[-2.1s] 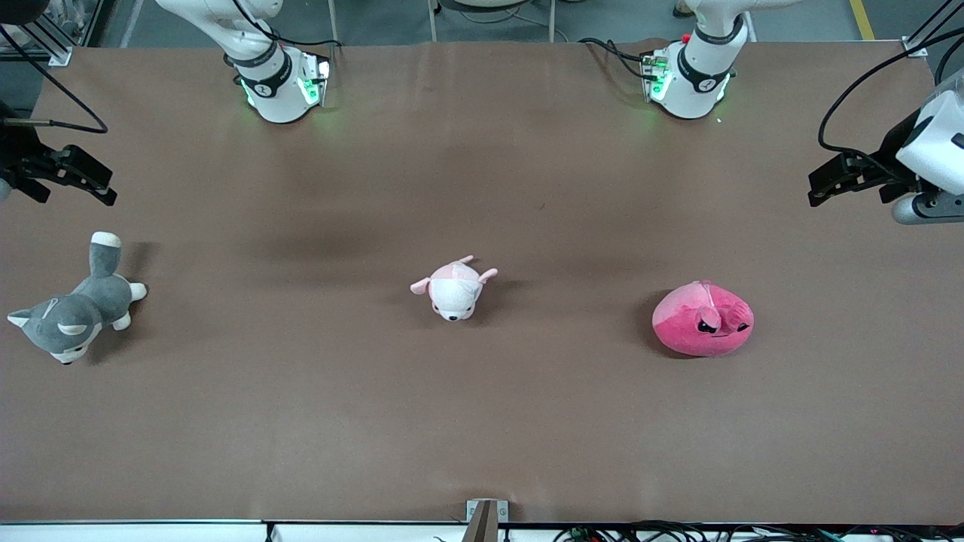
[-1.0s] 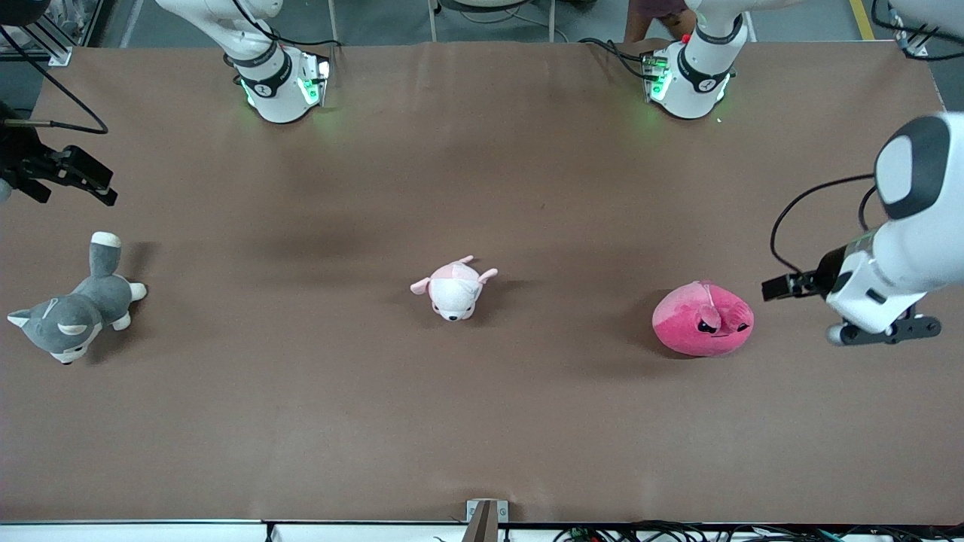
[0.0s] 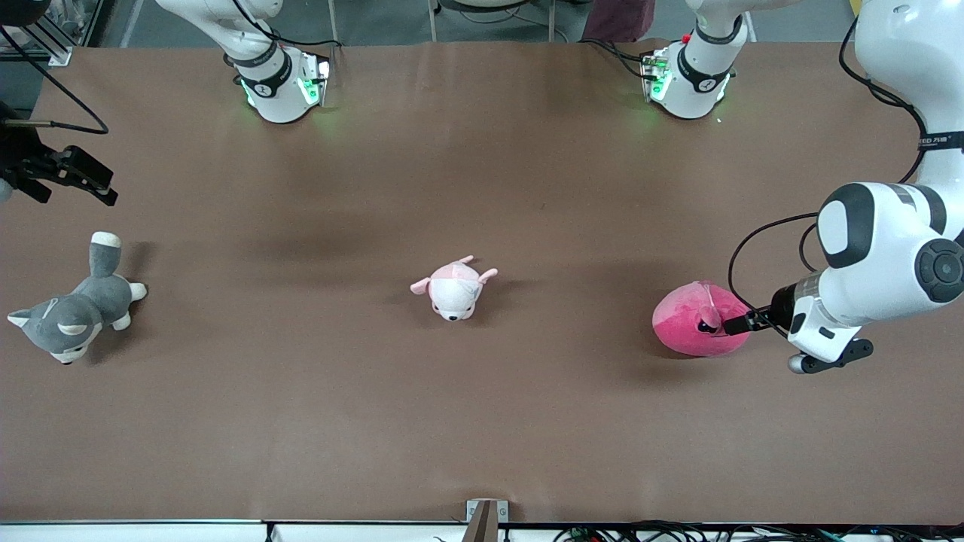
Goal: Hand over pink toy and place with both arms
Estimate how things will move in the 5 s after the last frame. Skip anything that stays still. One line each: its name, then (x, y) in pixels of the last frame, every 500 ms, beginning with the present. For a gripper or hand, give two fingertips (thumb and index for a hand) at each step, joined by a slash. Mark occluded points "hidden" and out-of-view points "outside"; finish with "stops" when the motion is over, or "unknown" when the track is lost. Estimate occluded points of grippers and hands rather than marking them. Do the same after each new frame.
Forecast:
round bright pink plush toy: (702, 319) (702, 320) (695, 321) (639, 308) (537, 264) (482, 248) (435, 237) (397, 229) stops
human hand: outside (520, 7)/(512, 17) (535, 33)/(528, 46) (530, 35)/(526, 48) outside outside outside outside outside outside outside
robot's left gripper: (728, 329)/(766, 317) (732, 321)/(747, 316) (736, 323)/(740, 322) (666, 296)/(671, 295) (556, 242)/(560, 241) (453, 223)/(457, 222) (413, 207)/(417, 206) (401, 203)/(405, 202) stops
robot's right gripper: (50, 197)/(111, 200) (51, 196)/(112, 199) (51, 196)/(113, 199) (54, 195)/(115, 197) (109, 191)/(156, 187) (196, 189)/(228, 176) (281, 195)/(315, 178) (309, 198)/(342, 180) (330, 208)/(363, 191) (338, 217)/(368, 201) (346, 219)/(370, 207)

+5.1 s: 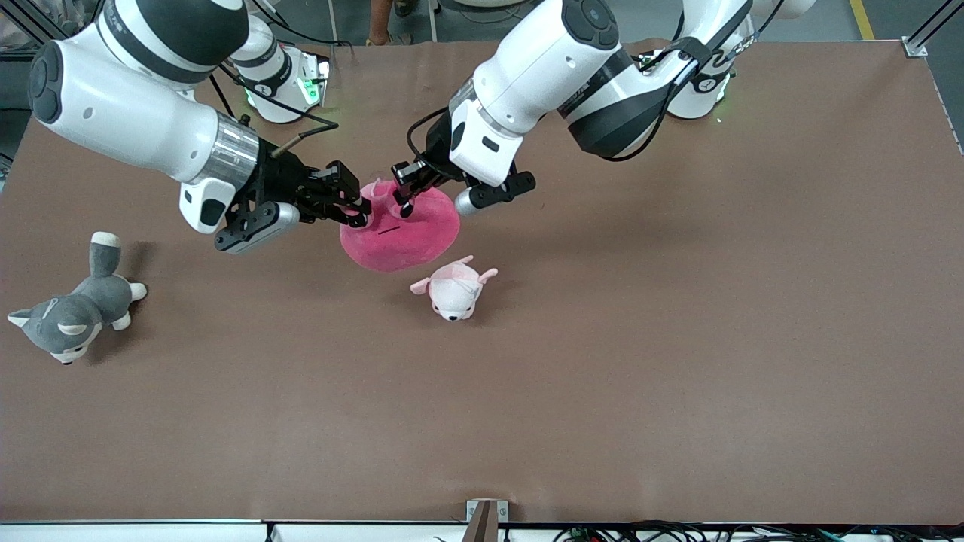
round bright pink plush toy: (399, 227) (396, 229) (381, 229) (323, 254) (262, 280) (243, 289) (248, 291) (256, 291) (265, 291) stops
robot's left gripper: (397, 200)/(401, 199) (396, 202)/(404, 200) (411, 229)/(448, 215) (577, 303)/(627, 292) (723, 325)/(777, 314) (795, 296)/(859, 283) (795, 249)/(862, 238) (806, 212)/(867, 204) (781, 189)/(842, 184) stops
robot's right gripper: (350, 218)/(370, 208) (362, 209)/(367, 207) (357, 208)/(362, 206) (290, 237)/(294, 236) (222, 273)/(226, 272) (200, 279)/(203, 278) (213, 284)/(215, 283) (224, 286)/(226, 285) (231, 285)/(232, 285) (238, 286)/(239, 286) (224, 297)/(230, 296)

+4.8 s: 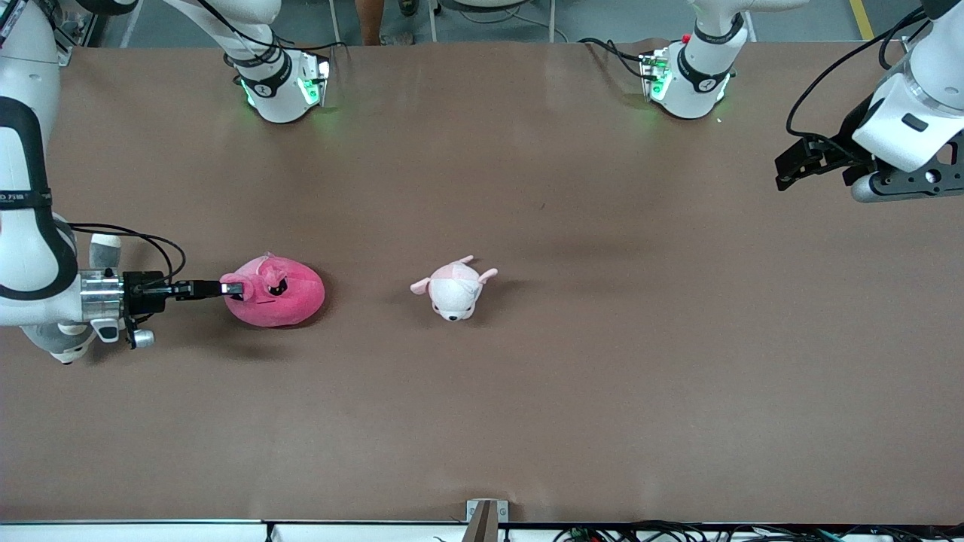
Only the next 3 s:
robot's right gripper: (238, 288)/(241, 287) (170, 303)/(187, 299) (78, 289)/(122, 278) (16, 254)/(82, 249) (13, 249)/(80, 247) (2, 244)/(72, 242) outside/(69, 234)

